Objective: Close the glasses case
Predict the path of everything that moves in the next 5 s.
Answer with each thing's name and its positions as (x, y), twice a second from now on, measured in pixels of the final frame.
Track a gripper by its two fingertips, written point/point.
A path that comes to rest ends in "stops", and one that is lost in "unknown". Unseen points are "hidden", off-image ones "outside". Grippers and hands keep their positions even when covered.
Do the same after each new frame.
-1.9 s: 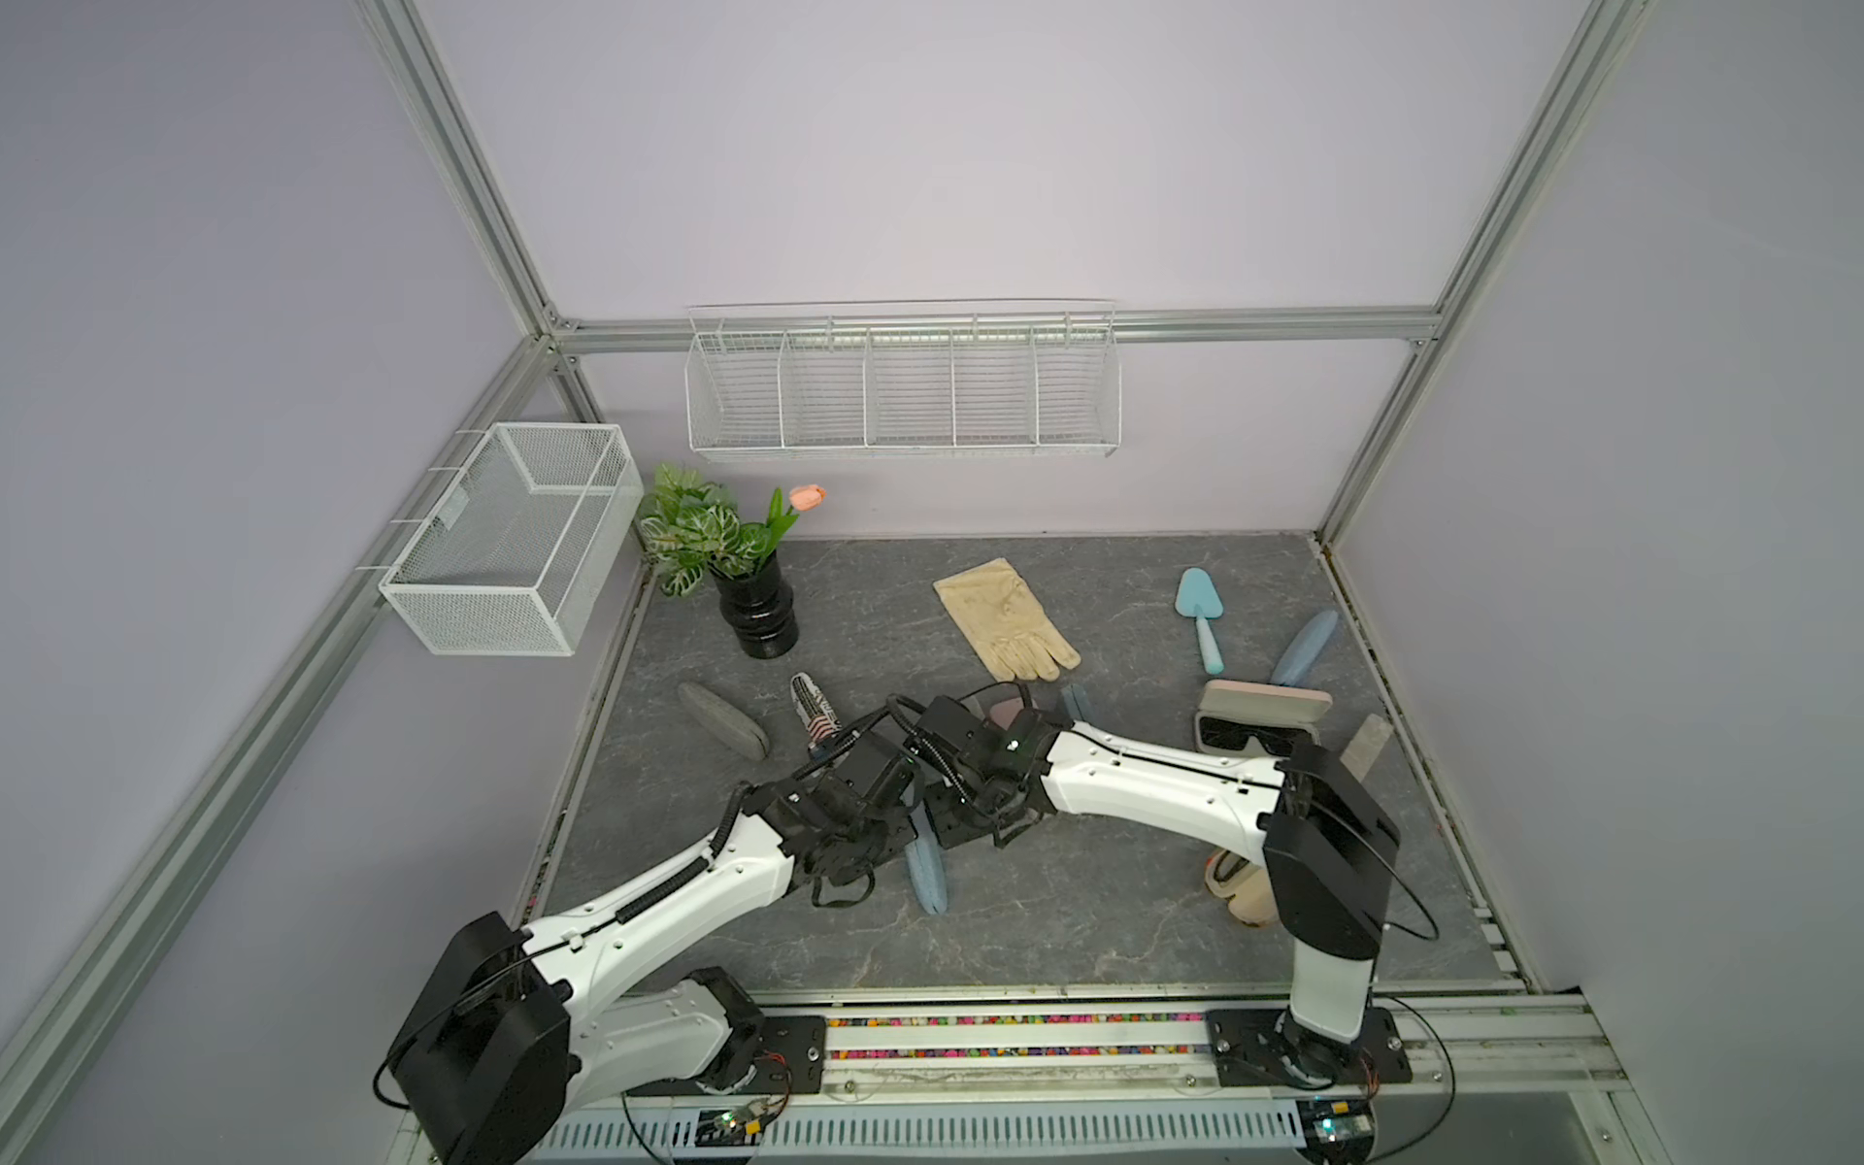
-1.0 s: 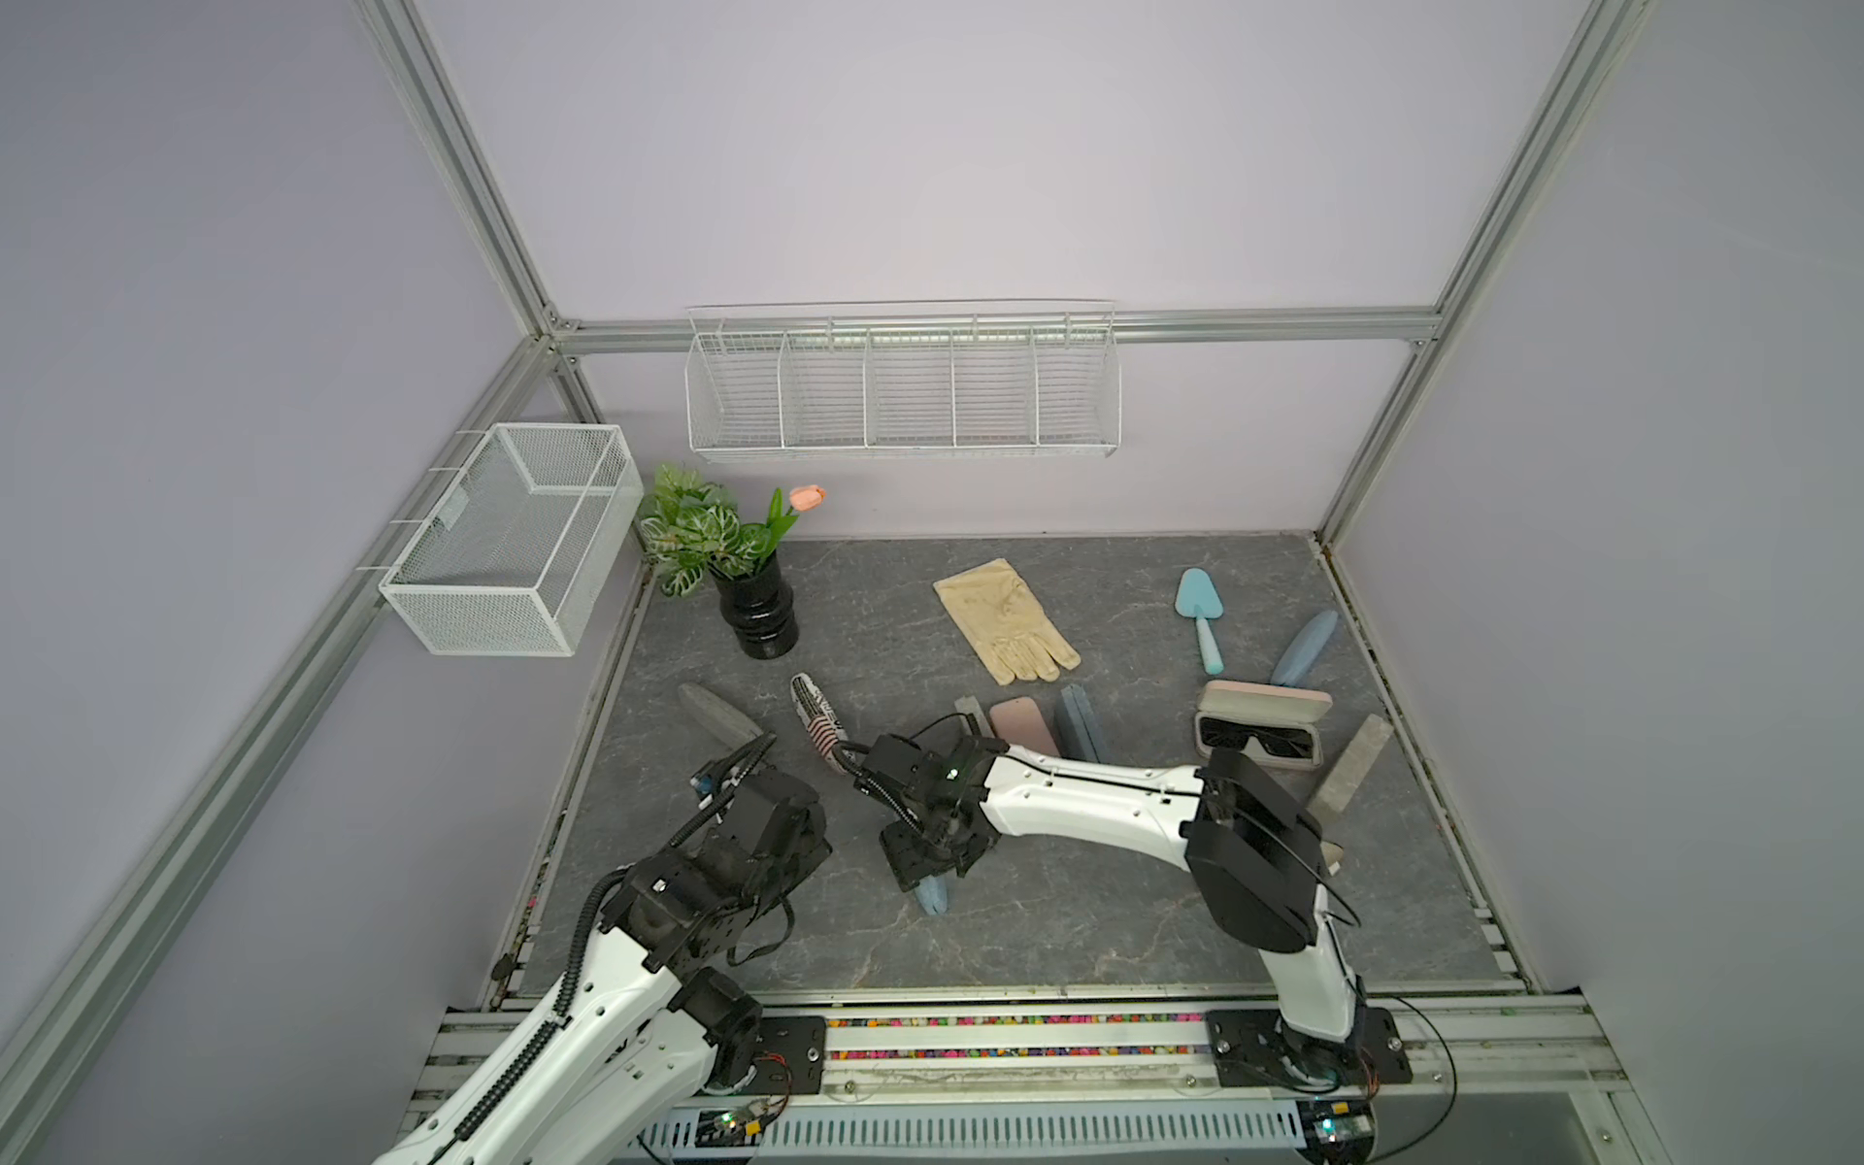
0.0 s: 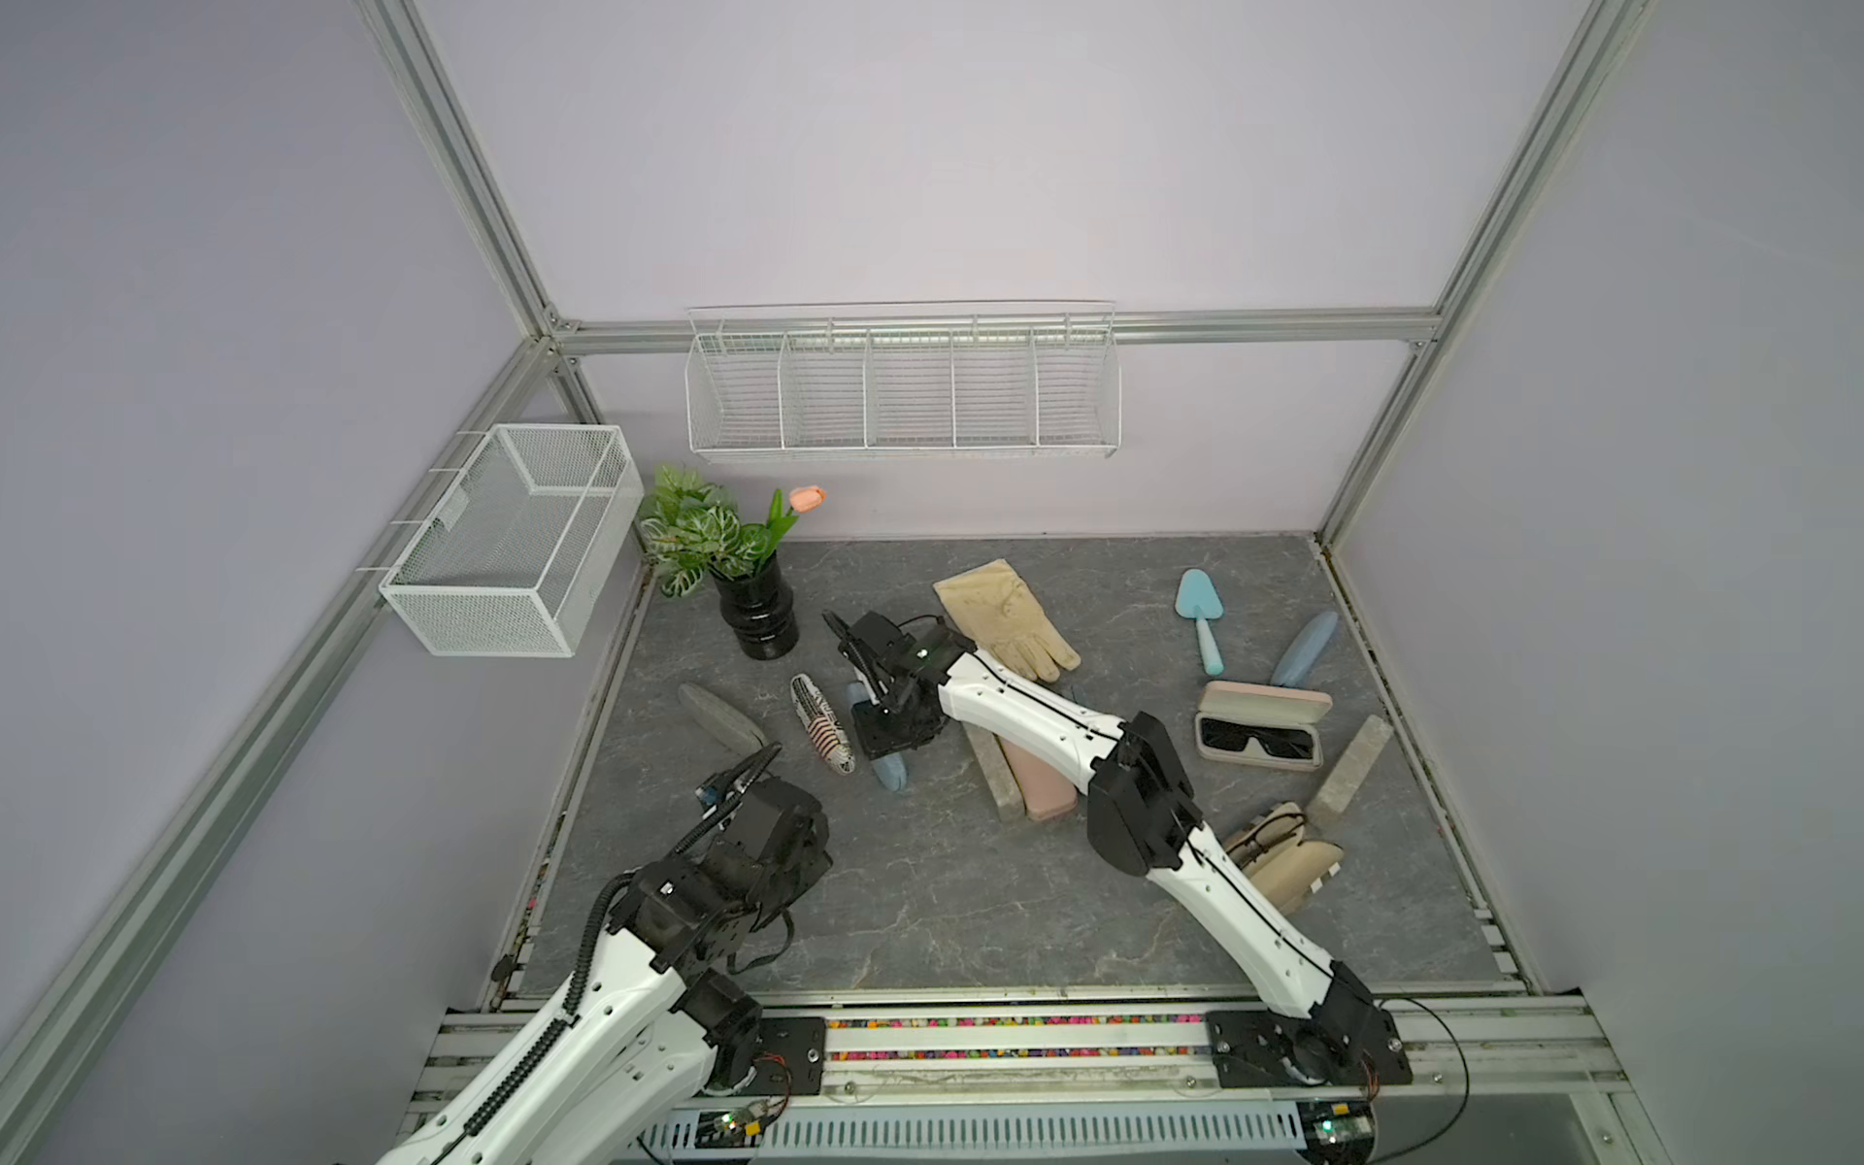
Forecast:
robot's left gripper: (802, 856)/(806, 853) (819, 850)/(836, 836) (895, 772)/(919, 760) (1011, 723)/(1056, 717) (1153, 761)/(1201, 770) (1219, 817)/(1269, 840) (1219, 836)/(1262, 858) (1235, 829)/(1269, 846) (1237, 838)/(1260, 849) (1244, 841)/(1252, 845) (1235, 841)/(1240, 843)
robot's right gripper: (866, 748)/(894, 740) (870, 733)/(912, 719) (1050, 666)/(1105, 661) (1202, 711)/(1262, 729) (1300, 724)/(1364, 762) (1325, 744)/(1386, 789) stops

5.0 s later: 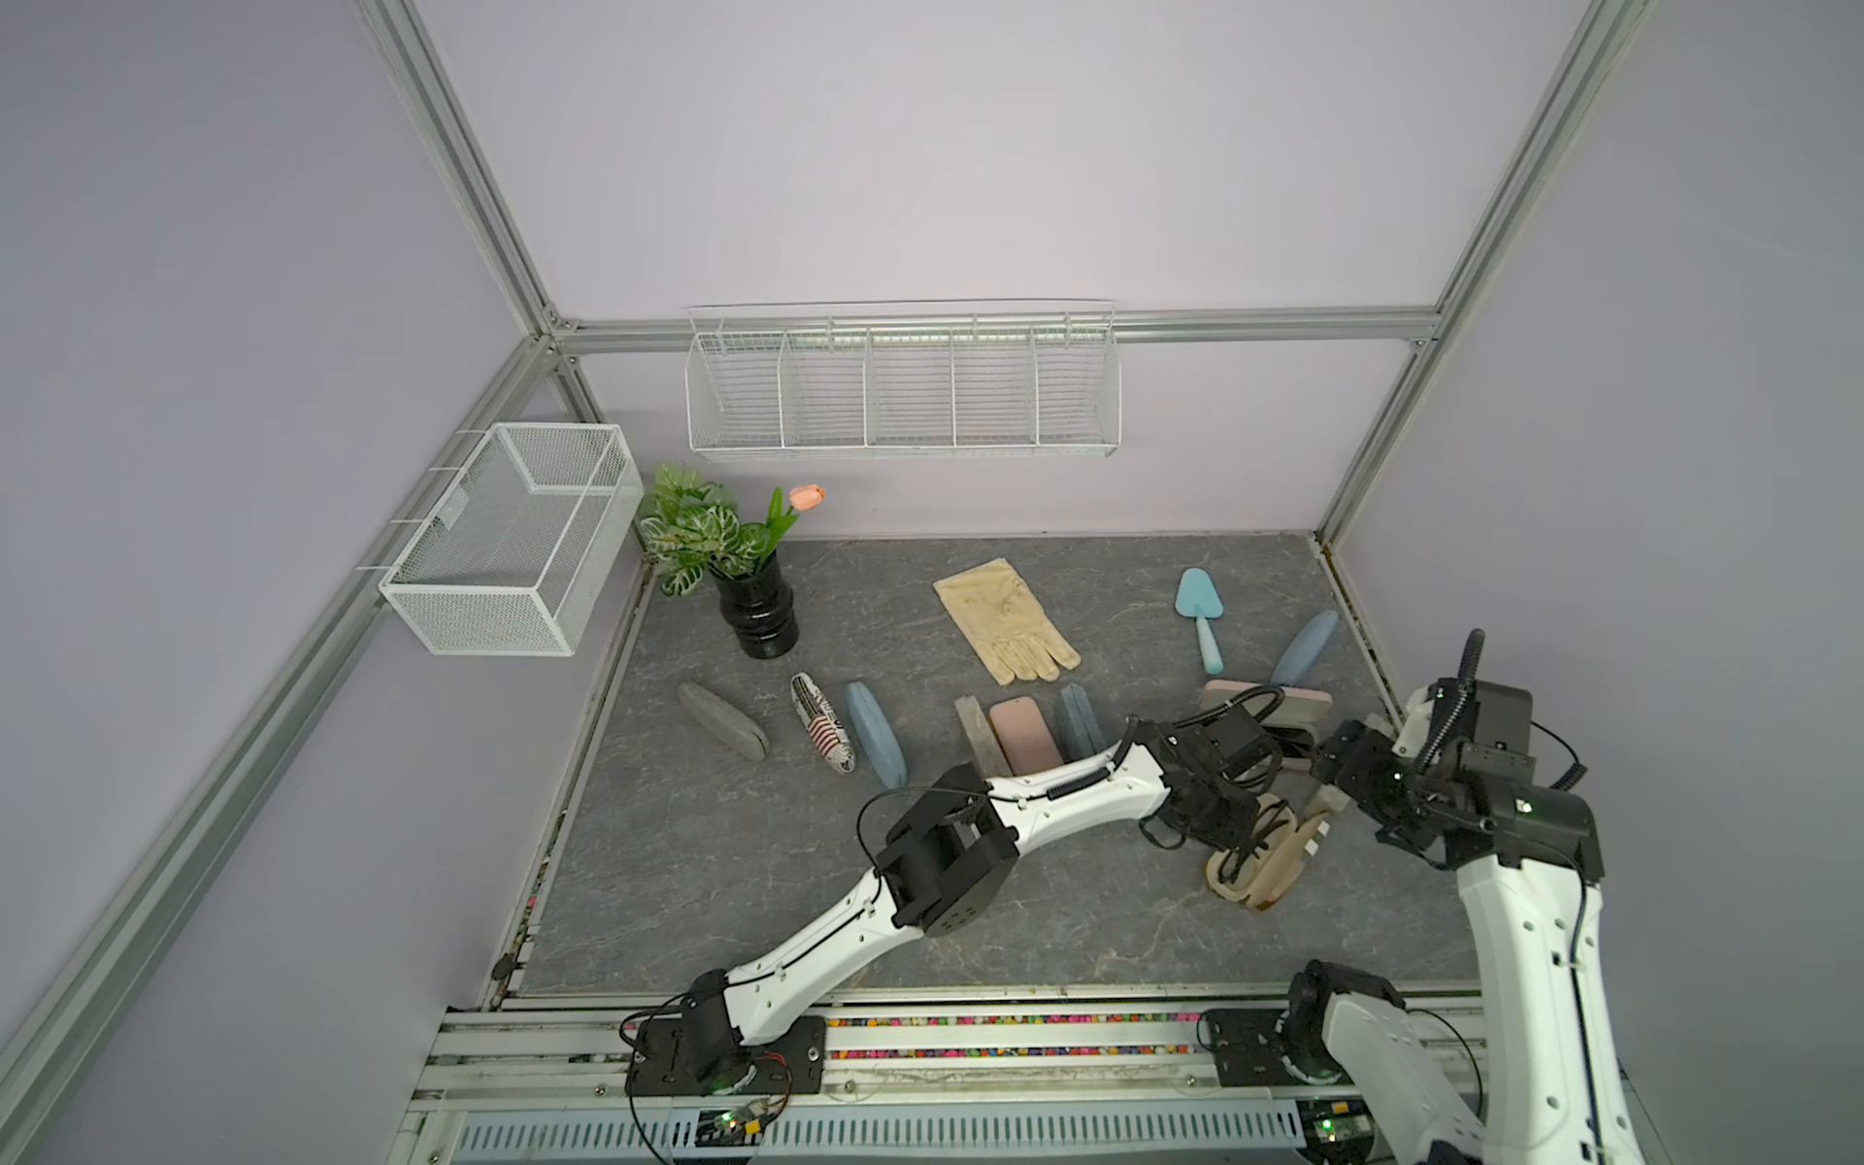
tan glasses case with glasses: (1267, 850) (1217, 801) (1150, 763) (1040, 802) (929, 842) (935, 850) stops
robot's left gripper: (1234, 840)/(1239, 842) (1181, 792)/(1186, 794) (1111, 753)/(1116, 754) (938, 792)/(943, 792) (885, 847)/(891, 846) (892, 862)/(897, 861) (890, 862)/(902, 860) (871, 855)/(904, 848) (868, 850)/(868, 850) (873, 868)/(874, 868) (885, 867)/(886, 867)
robot's right gripper: (1316, 752)/(1375, 795) (1304, 750)/(1362, 791) (1245, 748)/(1305, 779) (1107, 757)/(1169, 760) (1060, 774)/(1123, 771) (1052, 777)/(1115, 774) (1049, 779)/(1112, 775) (1033, 777)/(1095, 771) (1014, 827)/(1019, 826) (990, 852)/(996, 851) (980, 865)/(987, 864)

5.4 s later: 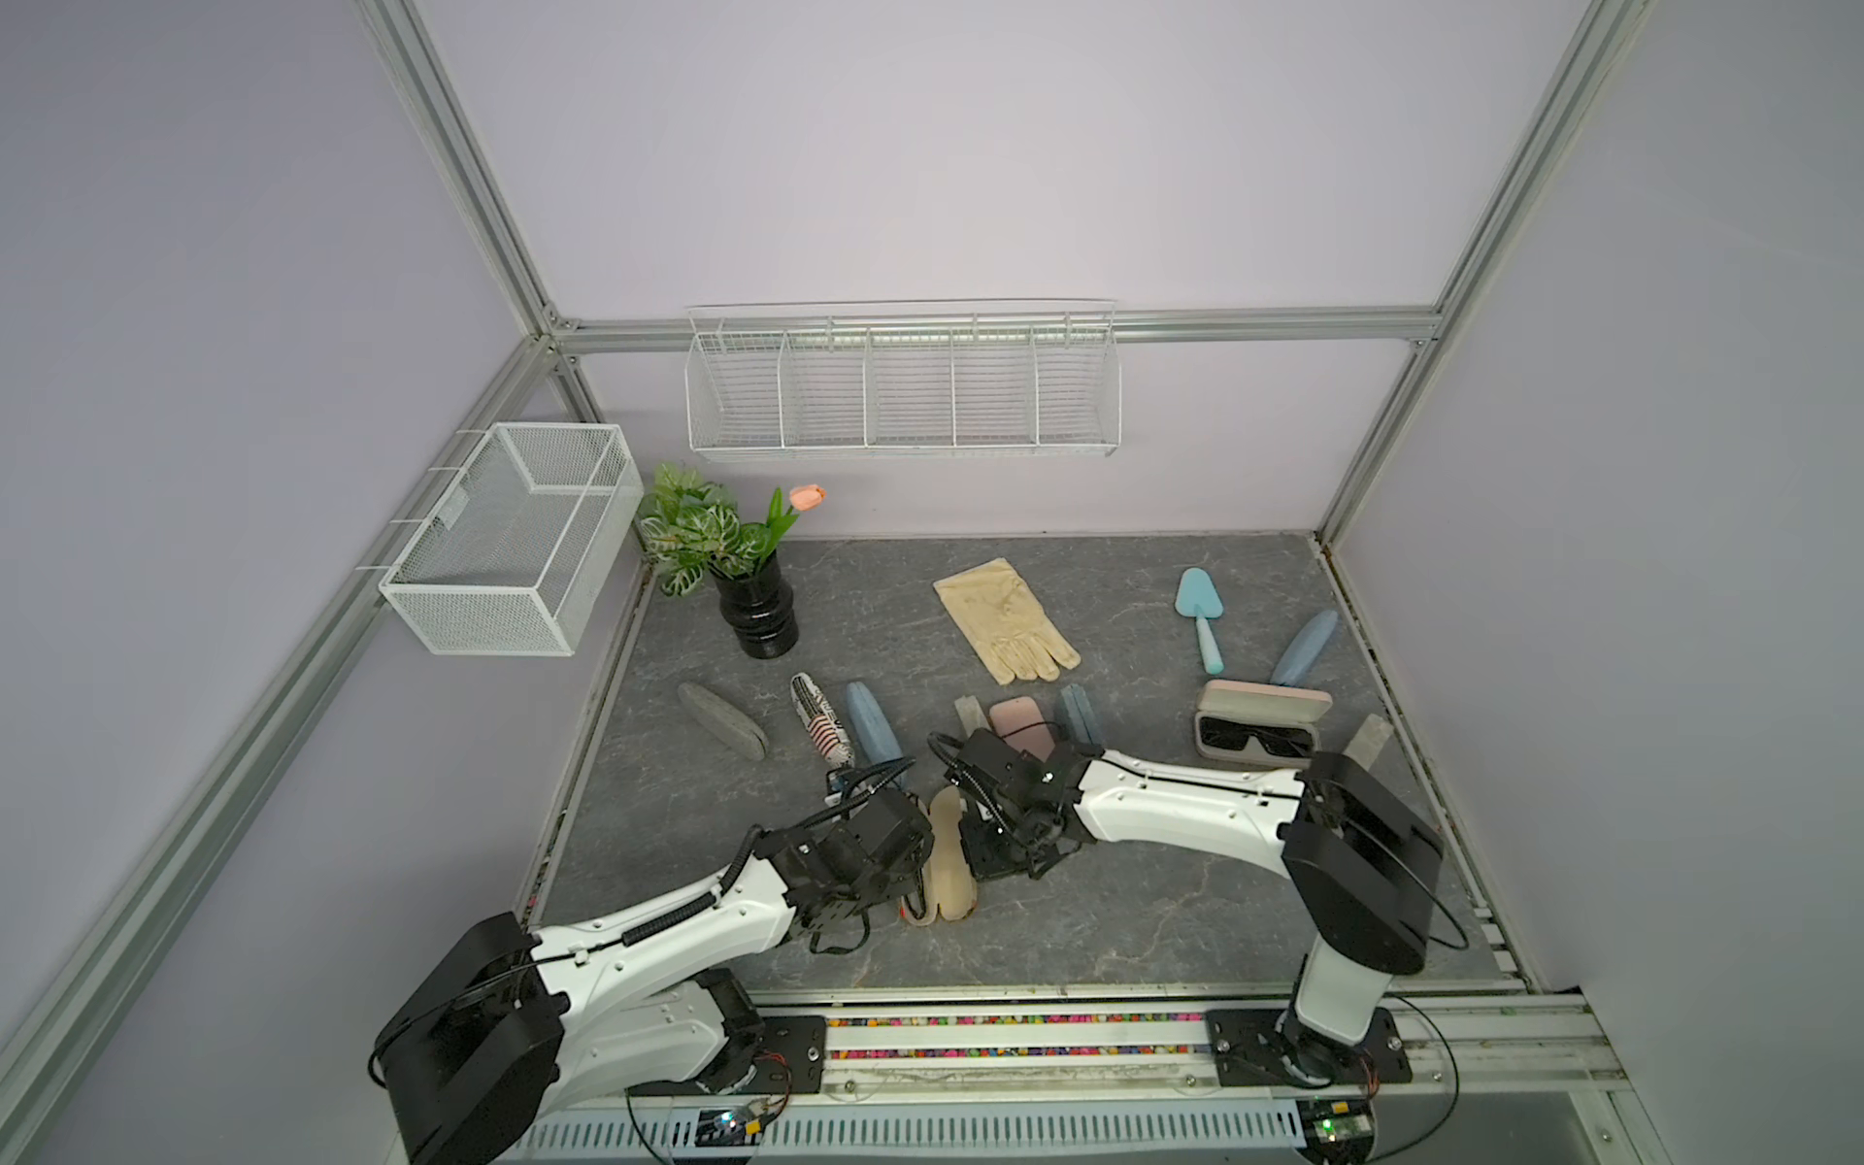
tan glasses case with glasses: (935, 856) (935, 853) (930, 853) (922, 853) (916, 858) (914, 859) (914, 859) (912, 856) (857, 864) (822, 862) (818, 849)
robot's left gripper: (886, 866)/(887, 866) (887, 872)/(888, 872) (883, 870)/(884, 870) (880, 868)/(881, 868) (890, 864)/(890, 864) (874, 850)/(888, 844) (871, 844)/(913, 828) (897, 857)/(924, 849) (853, 857)/(878, 848) (792, 879)/(819, 867) (796, 857)/(825, 844)
robot's right gripper: (977, 868)/(985, 866) (969, 869)/(977, 868) (961, 871)/(969, 869) (948, 869)/(957, 867) (924, 865)/(933, 863) (926, 861)/(935, 858) (962, 849)/(990, 843) (1031, 811)/(1074, 807) (1054, 799)/(1099, 797) (1132, 734)/(1182, 744) (1194, 710)/(1243, 731)

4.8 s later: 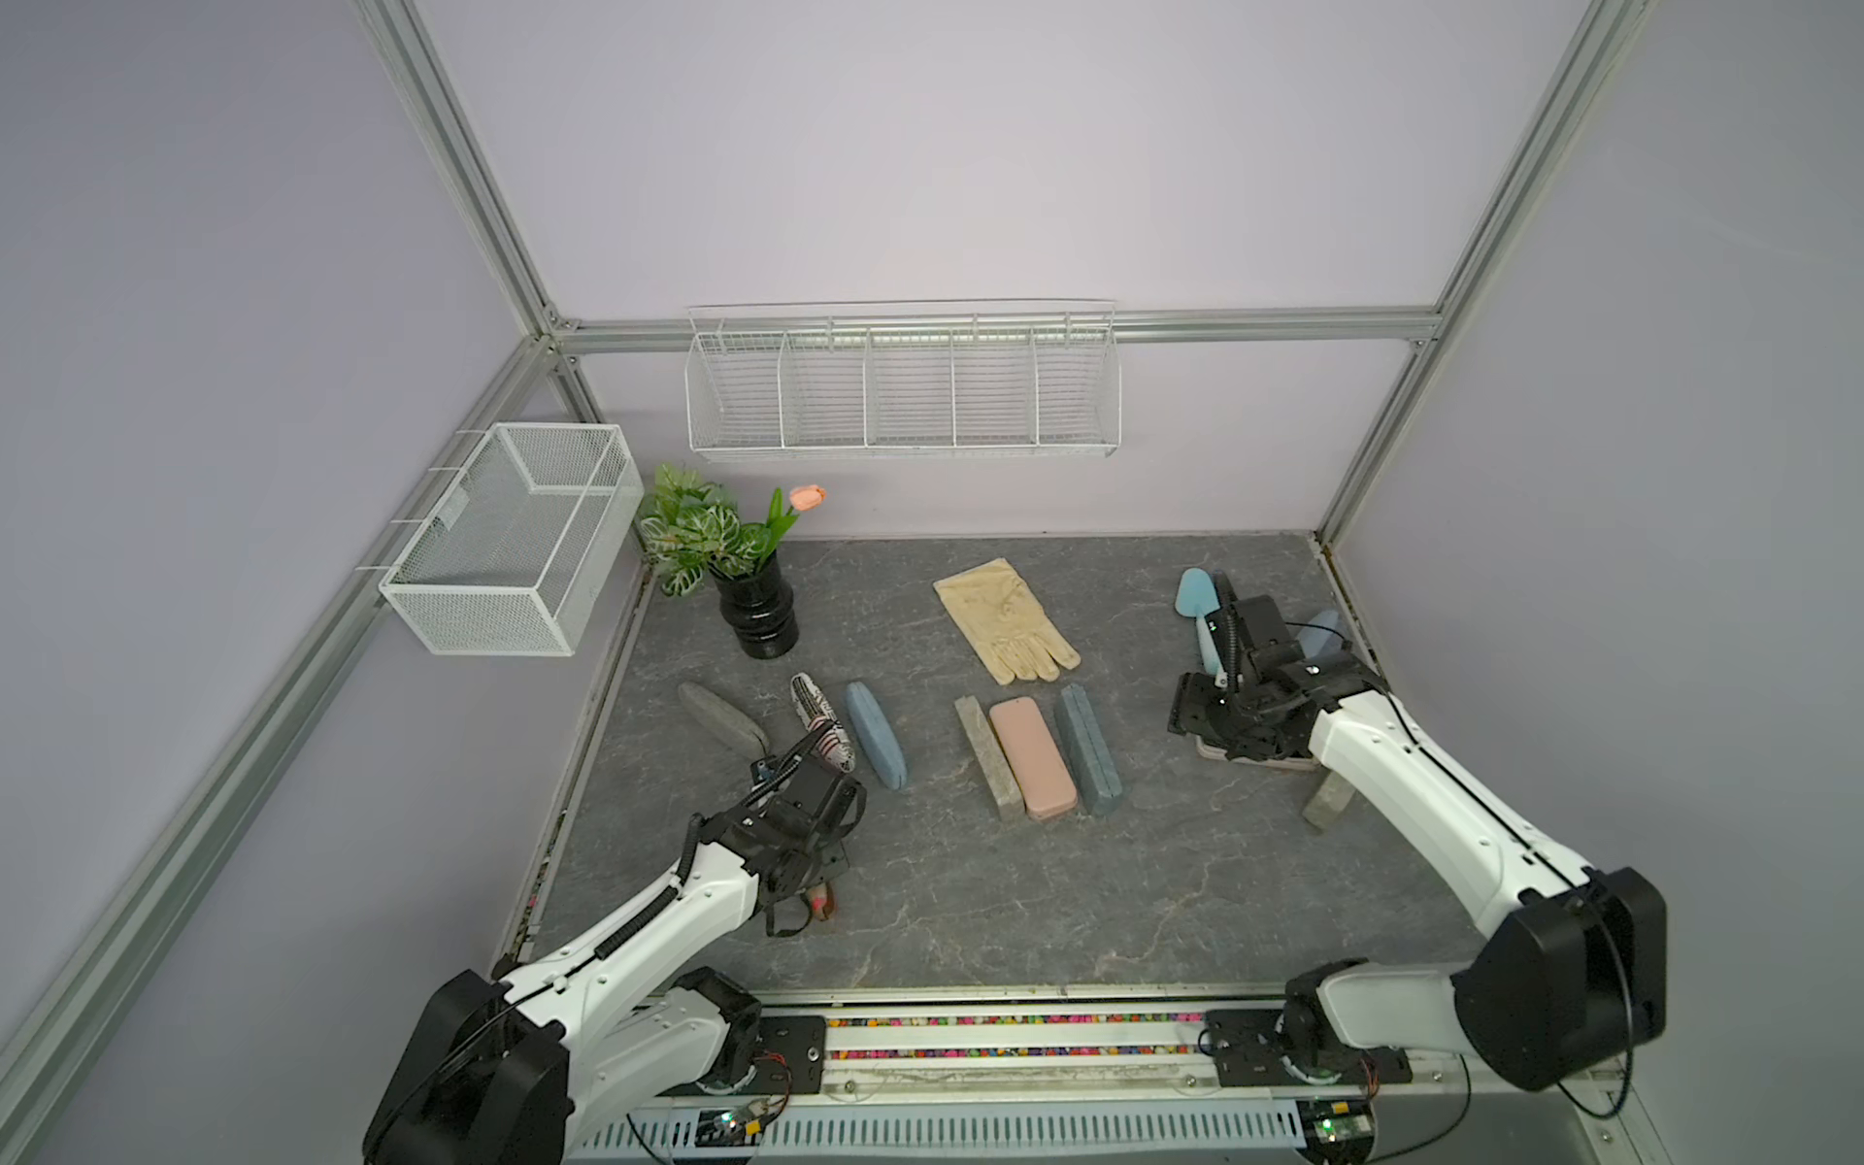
pink glasses case with sunglasses: (1261, 725) (1261, 725) (1261, 725) (1261, 725) (1261, 724) (1261, 723) (1256, 727) (1247, 734) (1219, 756) (1190, 826) (1152, 885)
robot's left gripper: (792, 865)/(819, 854) (793, 858)/(839, 839) (798, 841)/(853, 817) (798, 832)/(854, 805) (800, 831)/(856, 805) (805, 827)/(860, 802) (808, 822)/(863, 796) (808, 819)/(863, 792) (804, 822)/(859, 795) (843, 843)/(901, 824) (898, 843)/(957, 831)
robot's right gripper: (1173, 716)/(1222, 733) (1222, 702)/(1269, 729) (1245, 688)/(1291, 726) (1250, 690)/(1288, 735) (1243, 682)/(1279, 725) (1241, 673)/(1273, 711) (1246, 682)/(1255, 692) (1229, 690)/(1235, 696) (1197, 720)/(1204, 725) (1162, 812)/(1170, 816) (1116, 867)/(1124, 869)

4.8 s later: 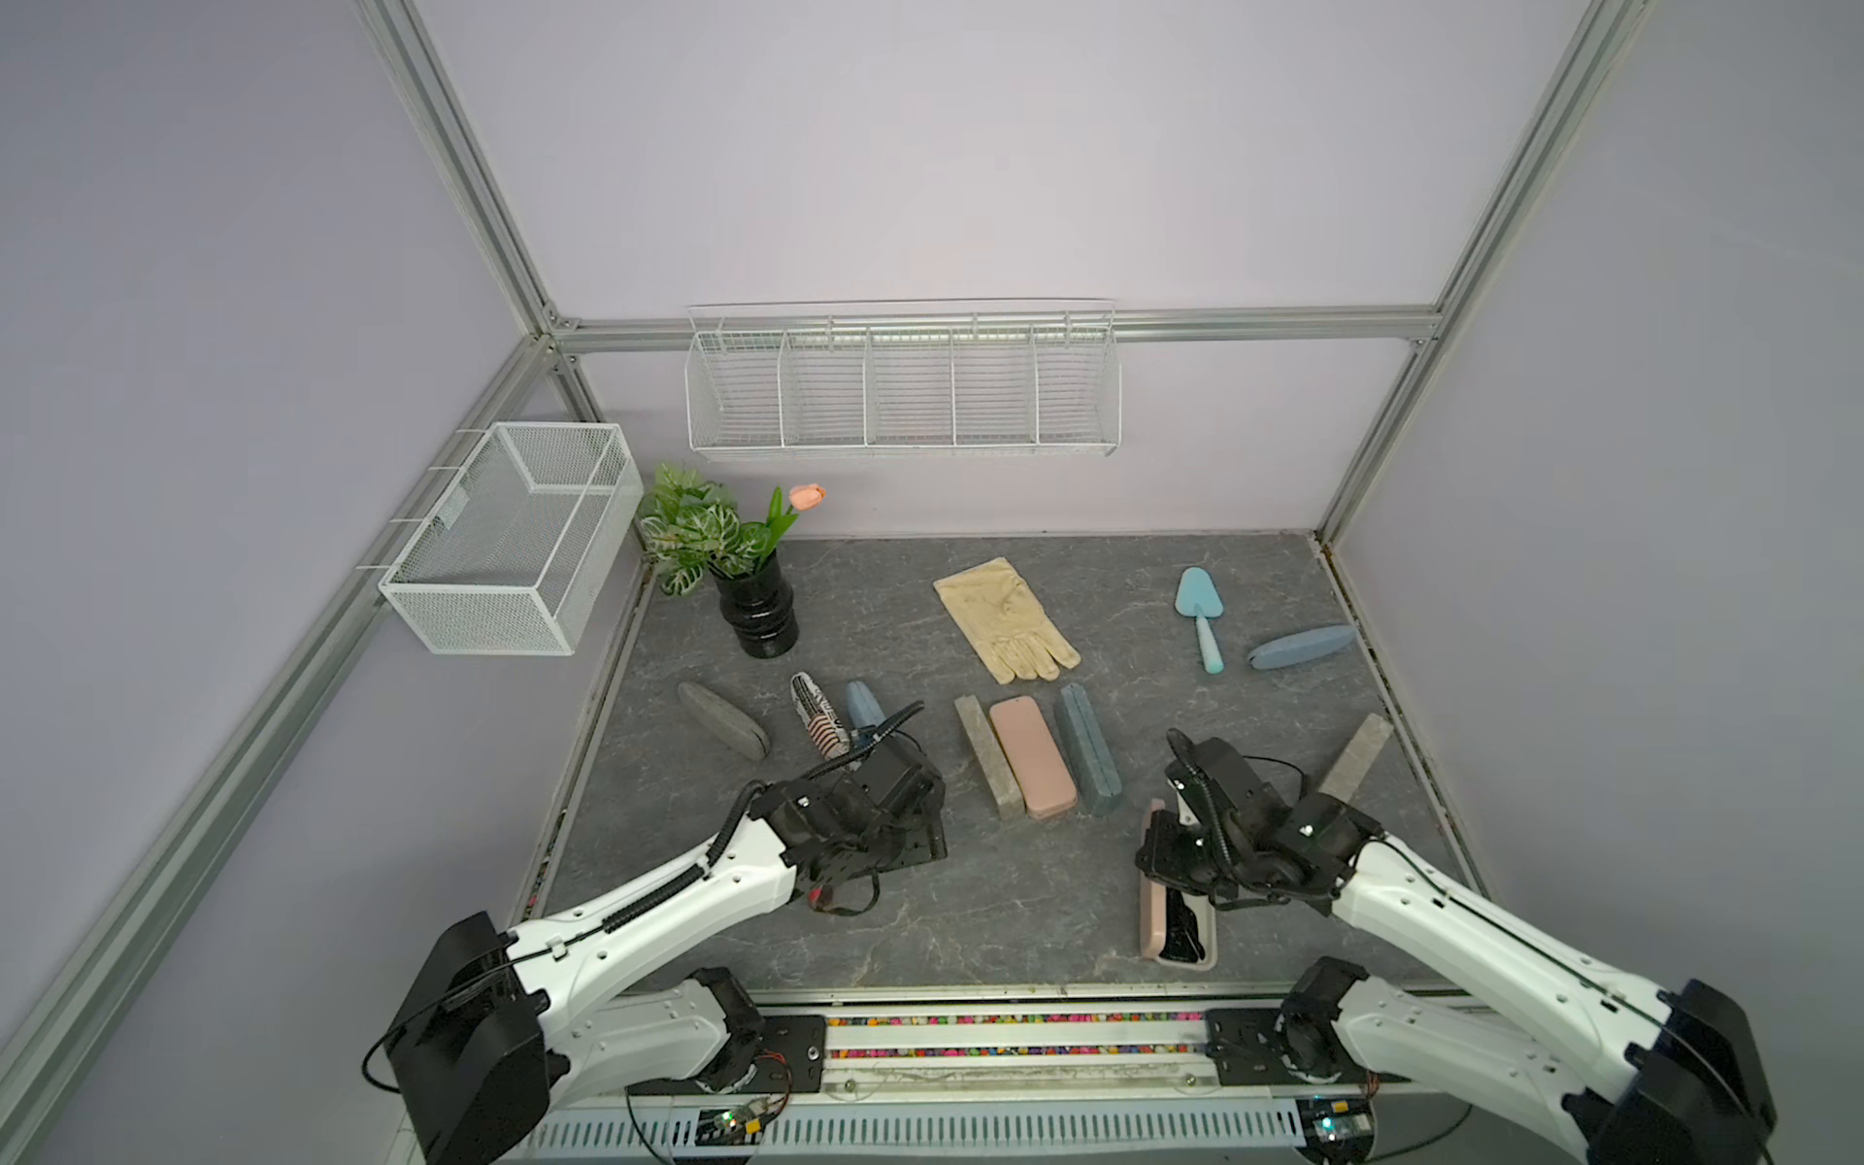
pink glasses case with sunglasses: (1177, 882) (1116, 885) (1071, 871) stops
robot's left gripper: (880, 845)/(938, 831) (904, 839)/(962, 826) (901, 845)/(958, 830) (907, 847)/(962, 834) (983, 841)/(1004, 838) (1015, 857)/(1030, 856) (1034, 854)/(1048, 854) (1051, 862)/(1065, 863) (1045, 854)/(1059, 854) (948, 809)/(983, 803) (876, 817)/(912, 805)
robot's right gripper: (1139, 861)/(1147, 864) (1063, 862)/(1071, 864) (1027, 854)/(1039, 856) (1013, 835)/(1046, 839) (1117, 839)/(1123, 840) (1124, 893)/(1130, 894) (1105, 892)/(1111, 893) (1097, 887)/(1105, 889) (1108, 865)/(1129, 870) (1099, 832)/(1154, 836) (1071, 754)/(1120, 755)

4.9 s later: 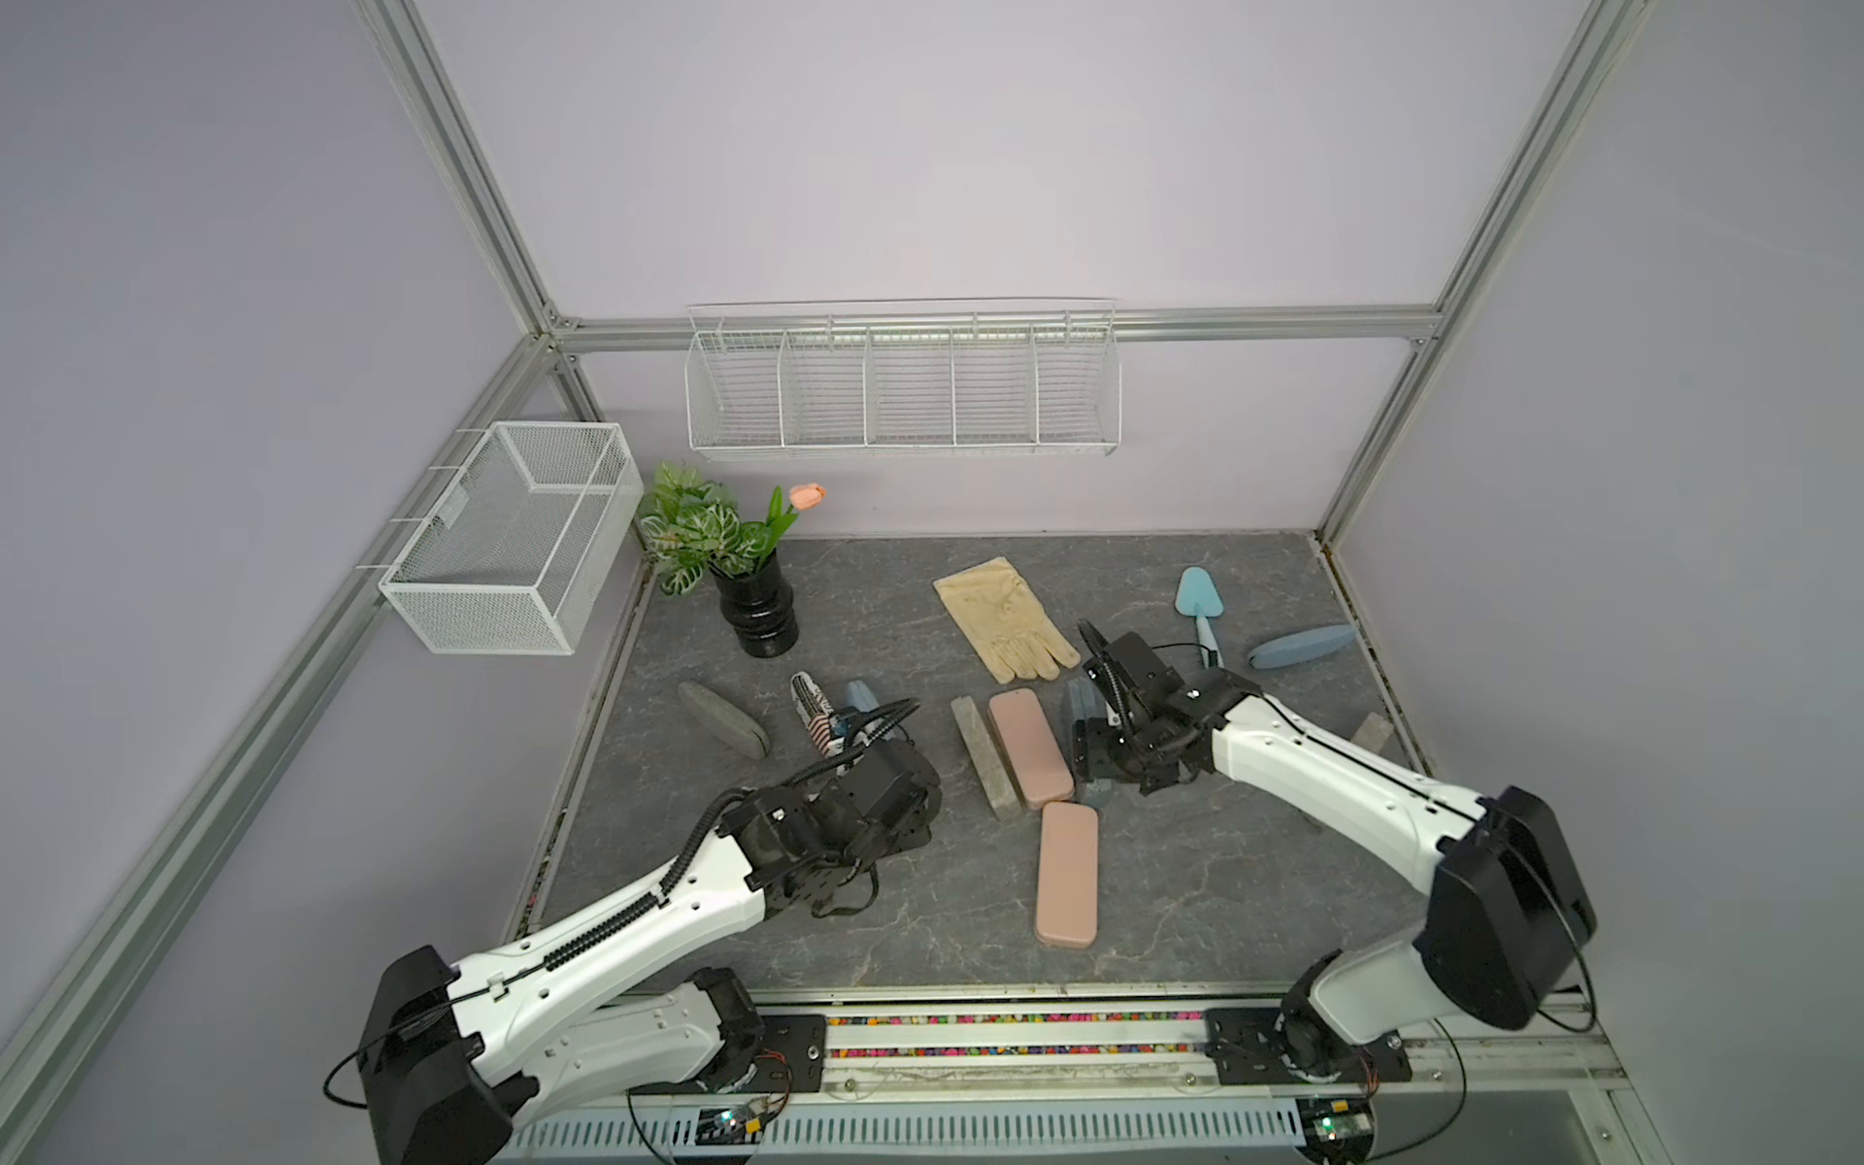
teal rectangular glasses case: (1086, 740) (1086, 740) (1092, 737) (1141, 795) (1139, 846) (1121, 884) (1097, 878) (1108, 873) stops
robot's left gripper: (884, 814)/(920, 803) (881, 815)/(926, 806) (896, 823)/(942, 826) (903, 820)/(950, 825) stops
robot's right gripper: (1075, 764)/(1128, 766) (1062, 735)/(1098, 735) (1080, 731)/(1101, 734) (1131, 771)/(1151, 776) (1144, 864)/(1164, 871) (1115, 877)/(1134, 884) (1085, 867)/(1103, 873) (1101, 866)/(1131, 877) (1113, 867)/(1157, 880) (1160, 886)/(1171, 890) (1155, 903)/(1164, 905)

